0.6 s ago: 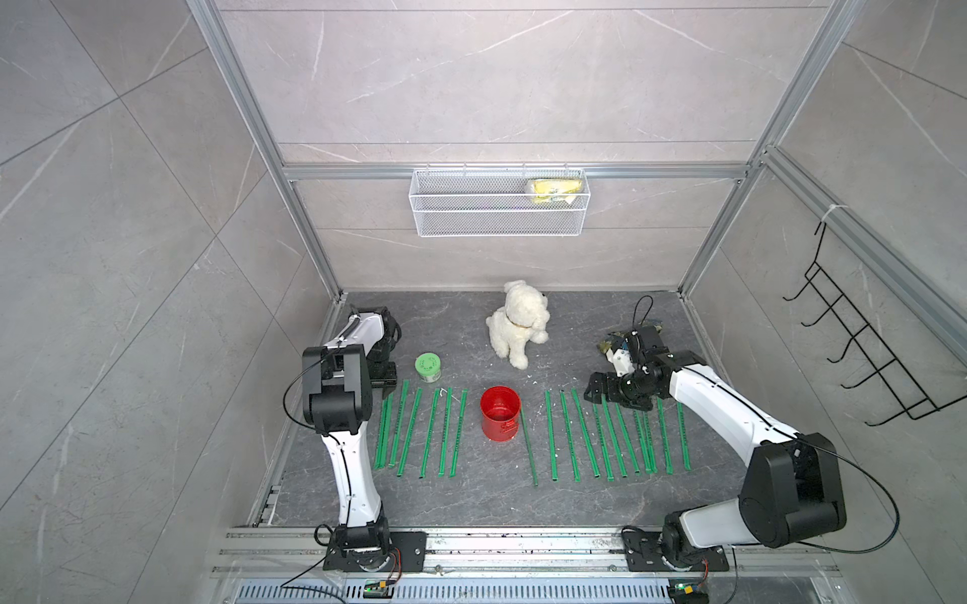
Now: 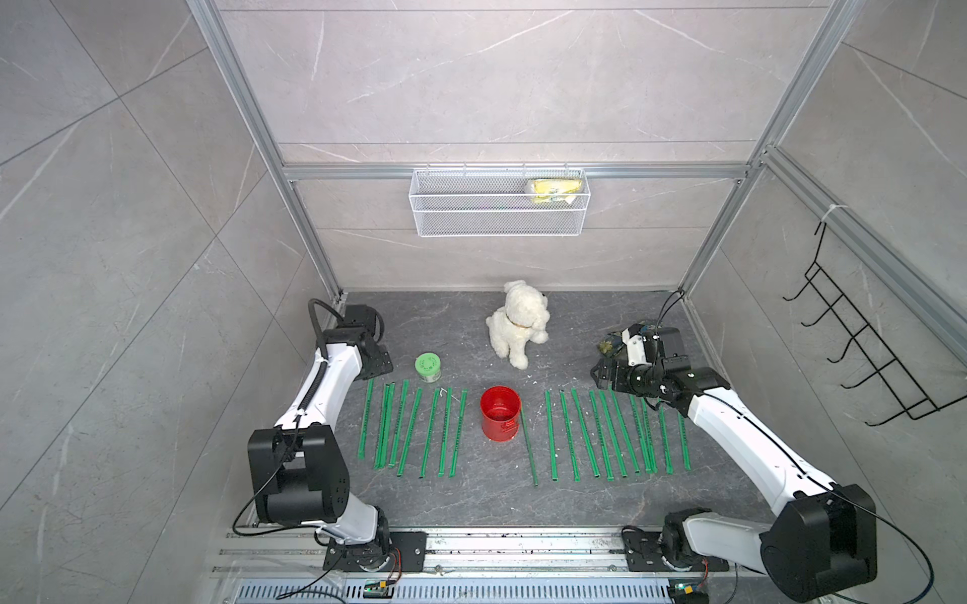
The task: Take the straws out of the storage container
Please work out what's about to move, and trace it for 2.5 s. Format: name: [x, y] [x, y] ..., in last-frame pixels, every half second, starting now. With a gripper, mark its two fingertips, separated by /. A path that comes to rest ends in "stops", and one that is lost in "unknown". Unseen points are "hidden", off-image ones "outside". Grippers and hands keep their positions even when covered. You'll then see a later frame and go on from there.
left gripper: [387, 376]/[376, 373] [400, 397]/[397, 382] [404, 392]/[400, 372] [405, 400]/[400, 379] stops
right gripper: [594, 382]/[597, 367] [598, 399]/[597, 377] [602, 399]/[603, 377] stops

